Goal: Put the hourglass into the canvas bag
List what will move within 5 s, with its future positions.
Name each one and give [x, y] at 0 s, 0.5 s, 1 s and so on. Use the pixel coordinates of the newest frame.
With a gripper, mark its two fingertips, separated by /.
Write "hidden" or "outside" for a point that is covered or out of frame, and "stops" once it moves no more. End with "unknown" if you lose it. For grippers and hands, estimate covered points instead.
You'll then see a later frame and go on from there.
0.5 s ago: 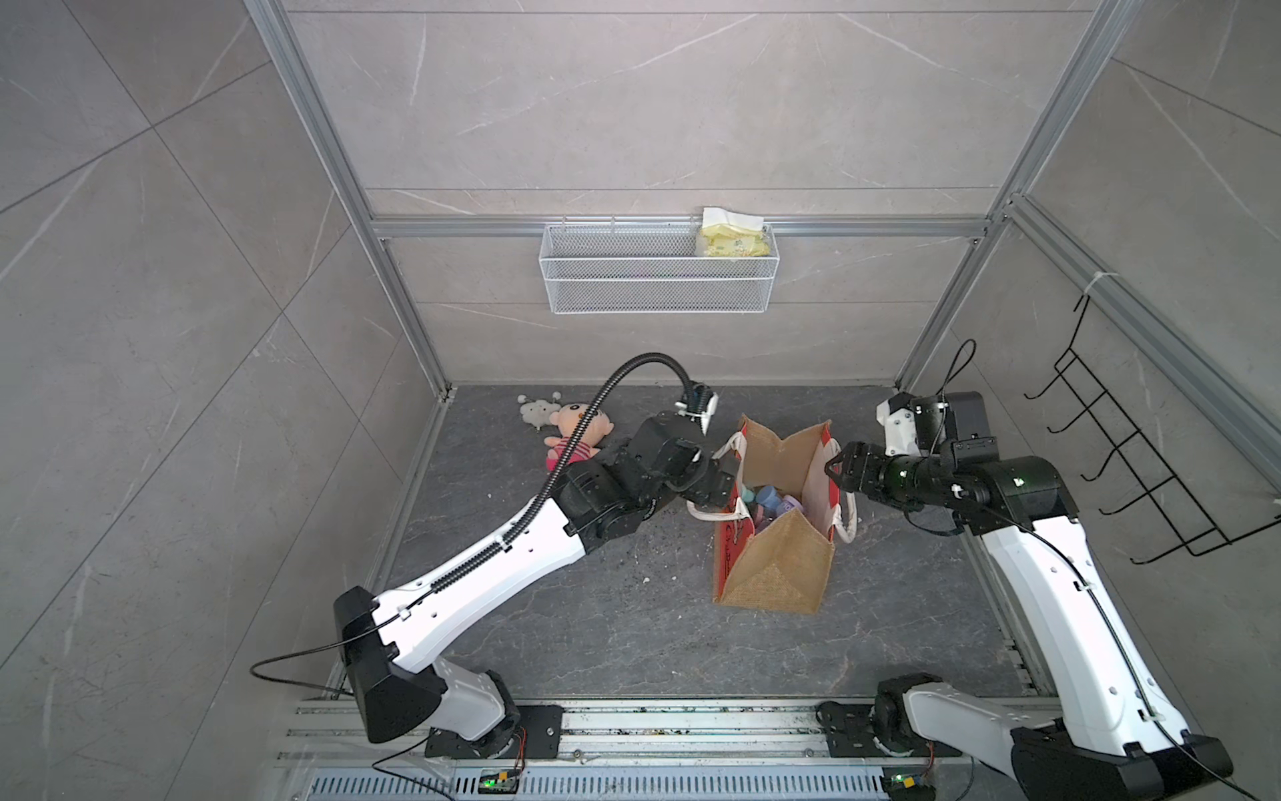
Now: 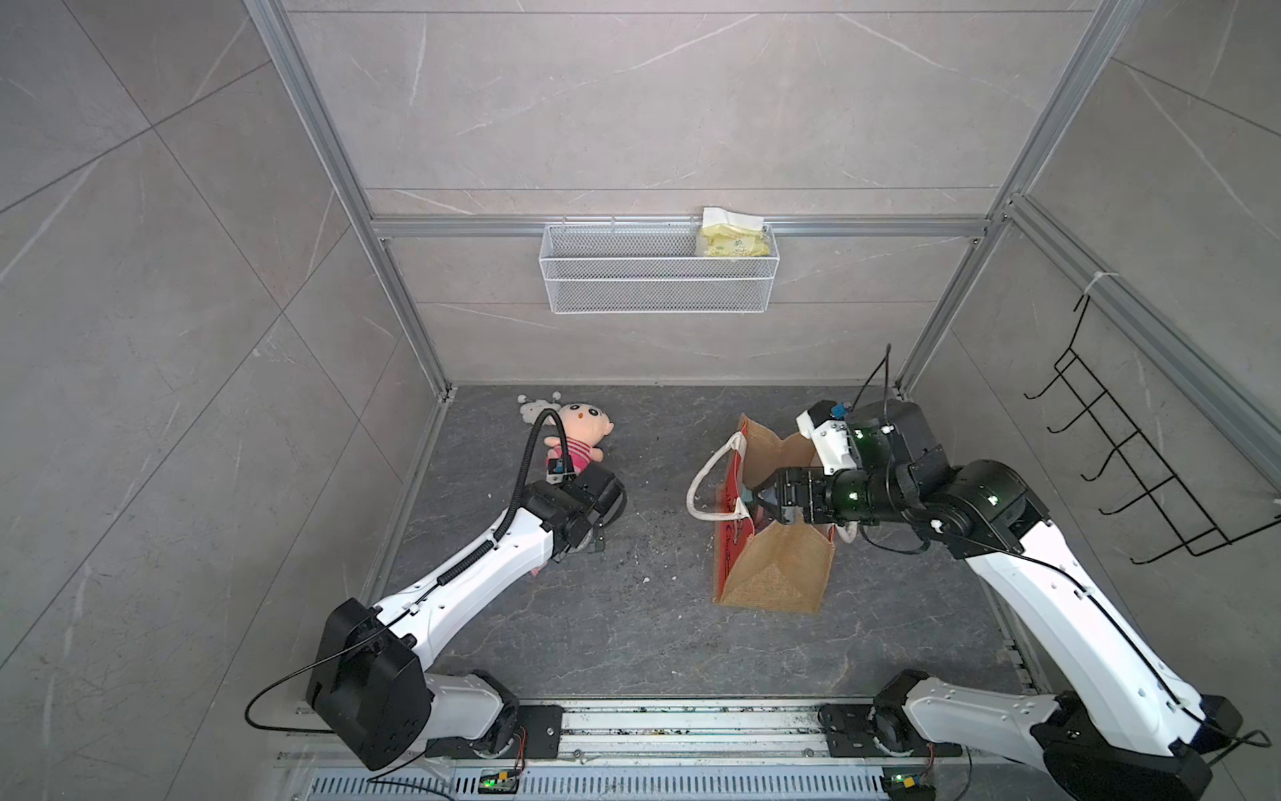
pink hourglass: [544, 559] [544, 559] [544, 559] [558, 566] [572, 573] hidden hidden [719, 411] [771, 429] [807, 456] hidden
robot's left gripper: [527, 538]/[582, 533] [518, 556]/[569, 543] [527, 558]/[576, 549] [543, 571]/[588, 564] [561, 581]/[592, 577] [572, 586]/[591, 583] [584, 565]/[603, 563] [650, 458]/[672, 459] [788, 439]/[807, 449] [787, 469]/[804, 481] [760, 507]/[774, 519]
robot's right gripper: [754, 495]/[801, 493] [710, 504]/[758, 496] [714, 499]/[763, 492] [714, 494]/[765, 487] [716, 493]/[768, 486] [717, 494]/[769, 489] [731, 487]/[784, 485] [796, 463]/[852, 475] [823, 475]/[877, 496] [839, 484]/[892, 510] [842, 482]/[894, 509]

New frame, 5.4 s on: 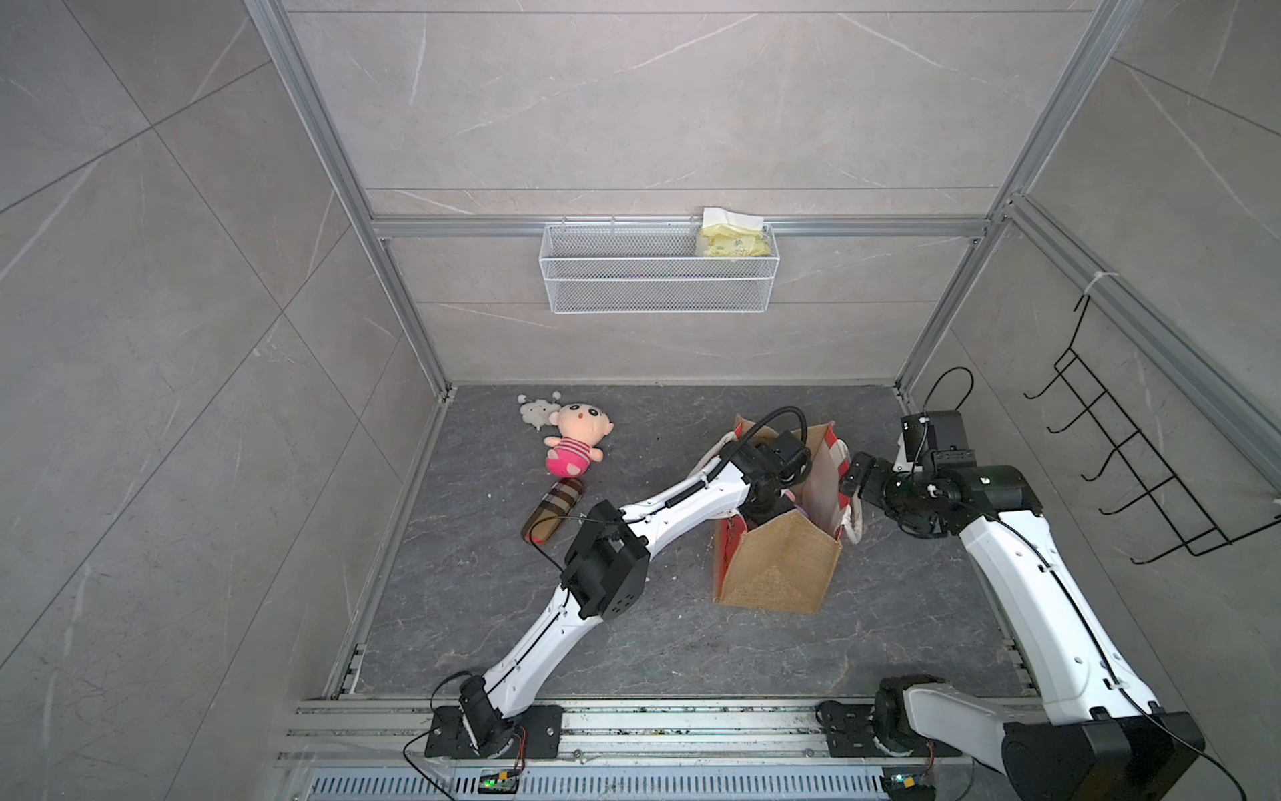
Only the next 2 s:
robot's left gripper: [751, 503]/[777, 524] [757, 449]/[803, 478] [499, 438]/[561, 424] [480, 525]/[529, 521] [468, 515]/[517, 506]
robot's right gripper: [843, 480]/[895, 507] [882, 438]/[936, 470] [912, 510]/[963, 545] [831, 494]/[881, 507] [813, 495]/[861, 499]

